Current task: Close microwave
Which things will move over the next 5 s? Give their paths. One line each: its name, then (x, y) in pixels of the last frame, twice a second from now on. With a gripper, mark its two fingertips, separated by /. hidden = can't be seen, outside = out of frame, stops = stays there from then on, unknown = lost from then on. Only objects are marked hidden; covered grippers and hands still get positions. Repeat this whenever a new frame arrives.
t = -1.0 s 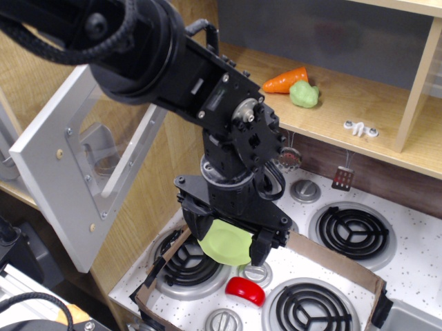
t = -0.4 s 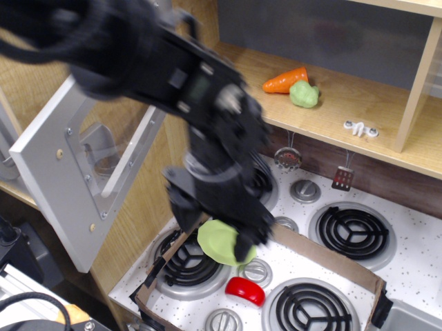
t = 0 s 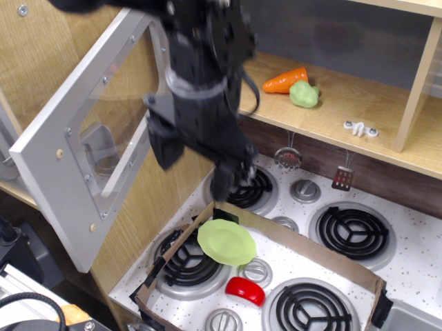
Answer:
gray microwave door: (104, 124) (104, 124) (104, 124) (104, 124) (104, 124) (119, 126) (171, 128) (233, 104) (283, 84) (287, 76) (292, 67)
black robot gripper: (165, 168)/(218, 200) (111, 119)/(161, 159) (39, 73)/(82, 121) (7, 55)/(18, 101) (0, 68)/(0, 112) (16, 103)/(38, 149) (102, 119)/(125, 164) (183, 98)/(209, 142) (252, 74)/(278, 117) (266, 63)/(290, 106) (281, 52)/(302, 95)

